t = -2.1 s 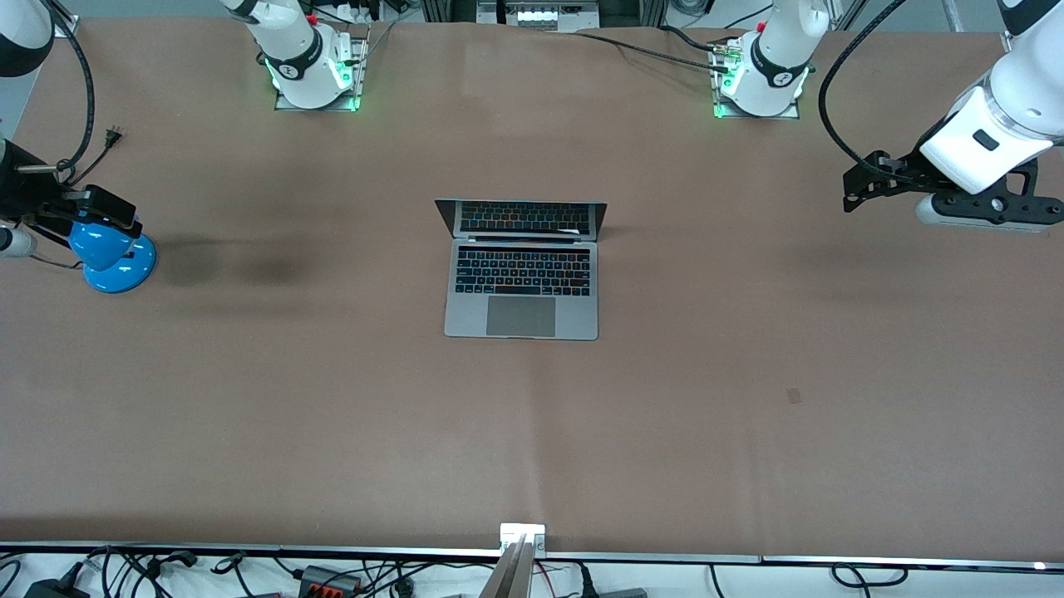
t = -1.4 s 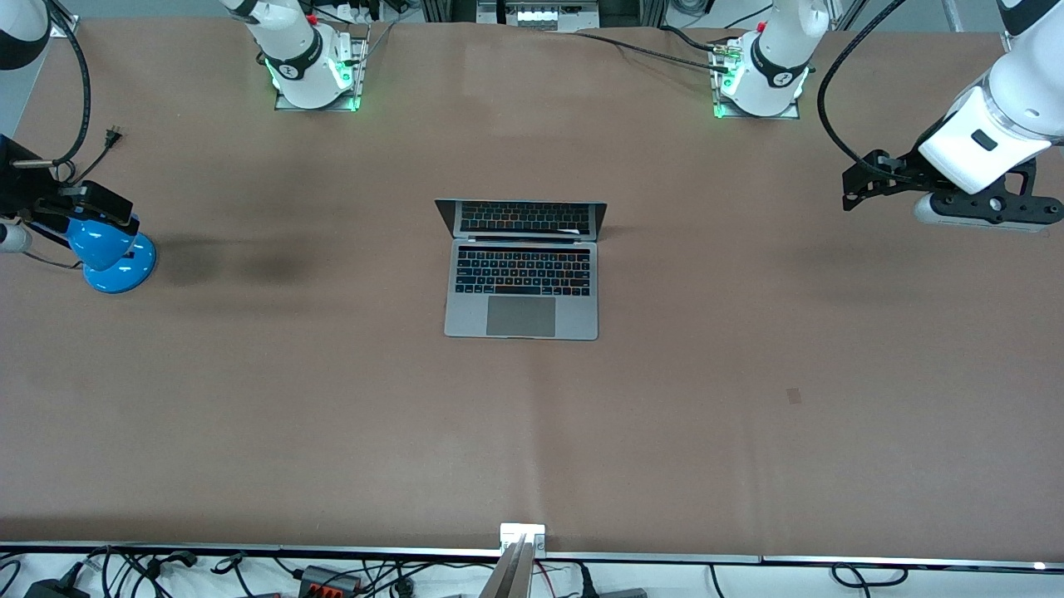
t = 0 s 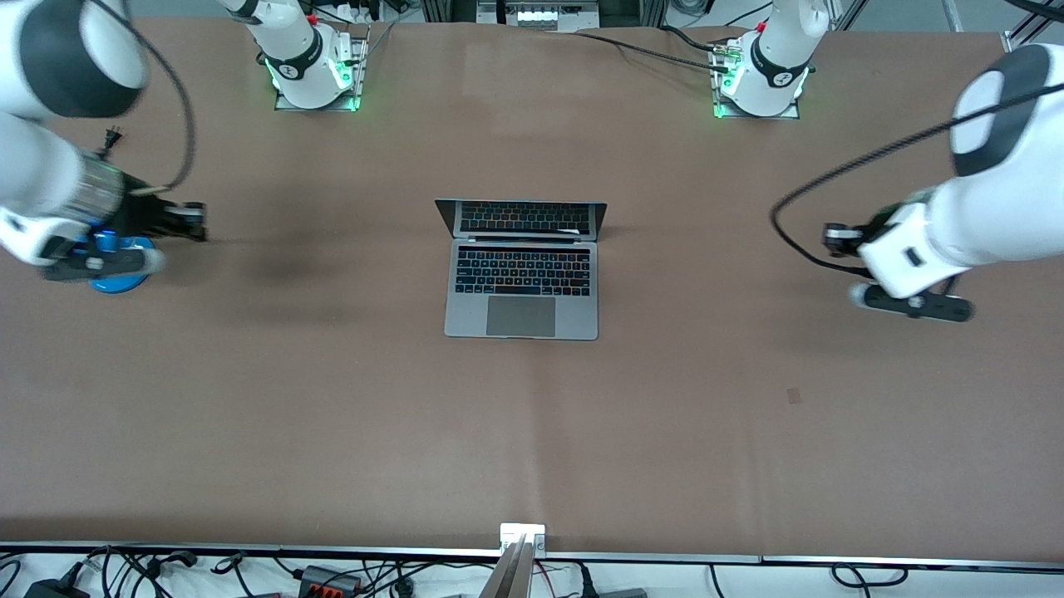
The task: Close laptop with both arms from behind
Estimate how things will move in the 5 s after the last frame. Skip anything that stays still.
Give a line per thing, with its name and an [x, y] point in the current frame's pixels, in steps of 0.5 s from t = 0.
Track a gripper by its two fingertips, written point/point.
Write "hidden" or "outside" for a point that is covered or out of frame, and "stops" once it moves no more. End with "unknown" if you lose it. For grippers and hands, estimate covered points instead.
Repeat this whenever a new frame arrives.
robot's left gripper: [834, 251]/[838, 252] [741, 196]/[741, 196] [666, 147]/[666, 147] [631, 139]/[631, 139] [599, 154]/[600, 155] [581, 183]/[581, 183] [579, 233]/[580, 233] [585, 263]/[586, 263] [588, 292]/[588, 292] [577, 310]/[577, 310] [574, 314]/[574, 315]
robot's right gripper: [201, 237]/[202, 237] [295, 227]/[295, 227] [381, 191]/[382, 191] [421, 178]/[422, 178] [448, 178]/[449, 177] [453, 195]/[453, 195] [457, 212]/[457, 212] [460, 239]/[461, 239] [457, 269]/[458, 269] [463, 288]/[463, 288] [463, 300]/[463, 300]

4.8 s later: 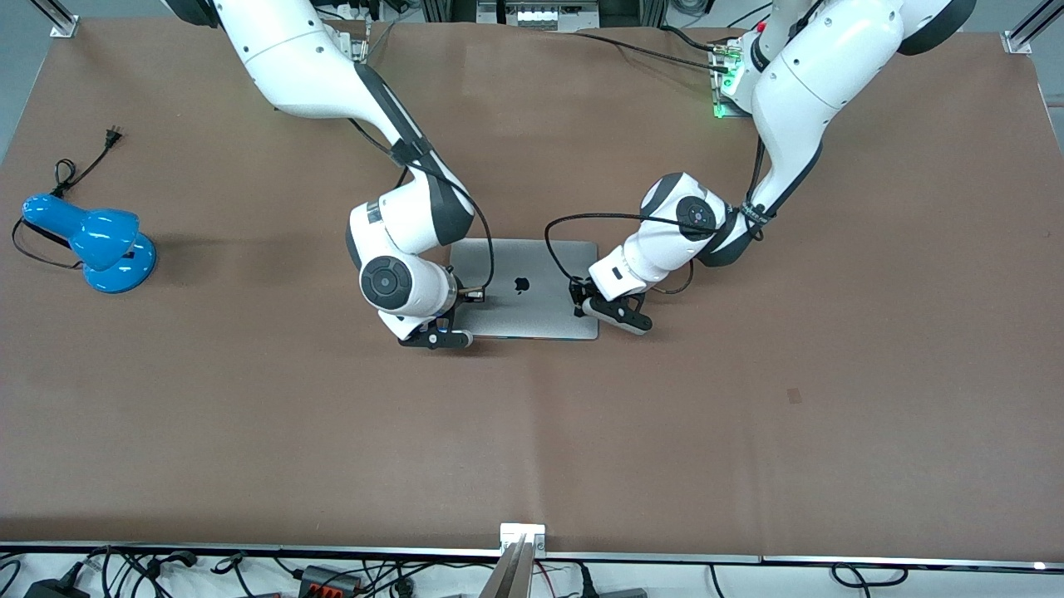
robot's left gripper: [575, 312]/[575, 313] [575, 317]/[575, 317] [582, 326]/[583, 327] [638, 291]/[639, 291] [724, 255]/[730, 258] [783, 241]/[825, 256] [859, 228]/[918, 237] [878, 250]/[941, 254] [866, 209]/[930, 215] [876, 211]/[939, 216] [876, 203]/[939, 207]
robot's right gripper: [462, 297]/[462, 297] [464, 301]/[464, 301] [466, 304]/[467, 304] [457, 310]/[457, 310] [390, 294]/[390, 294] [276, 286]/[312, 287] [175, 281]/[234, 287] [98, 272]/[158, 280] [54, 271]/[114, 280] [47, 251]/[114, 257] [72, 228]/[137, 233]

